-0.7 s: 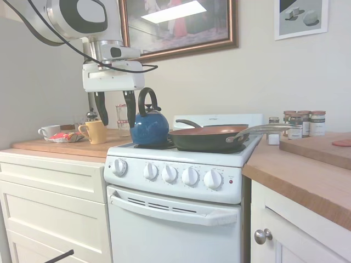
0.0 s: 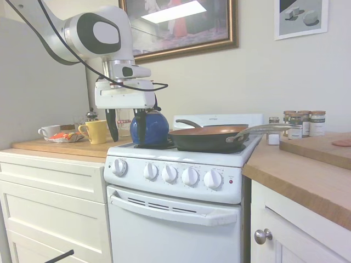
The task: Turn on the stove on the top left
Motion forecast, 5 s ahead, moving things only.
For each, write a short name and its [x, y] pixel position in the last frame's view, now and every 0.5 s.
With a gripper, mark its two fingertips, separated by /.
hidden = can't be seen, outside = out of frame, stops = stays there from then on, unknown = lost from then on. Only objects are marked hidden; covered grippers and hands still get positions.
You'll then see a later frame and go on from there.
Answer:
gripper: [139, 140]/[118, 138] [148, 157]/[129, 154] [157, 156]/[147, 155] [159, 160]/[158, 160] [165, 161]/[165, 161] [169, 165]/[169, 165] [165, 166]/[165, 166] [163, 168]/[163, 168] [162, 172]/[162, 172] [163, 175]/[163, 175] [162, 178]/[162, 178]

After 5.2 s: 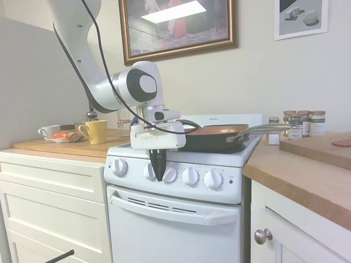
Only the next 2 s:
gripper: [162, 178]/[162, 178] [159, 168]/[159, 168] [154, 154]/[154, 154] [150, 135]/[144, 135] [147, 133]/[134, 133]

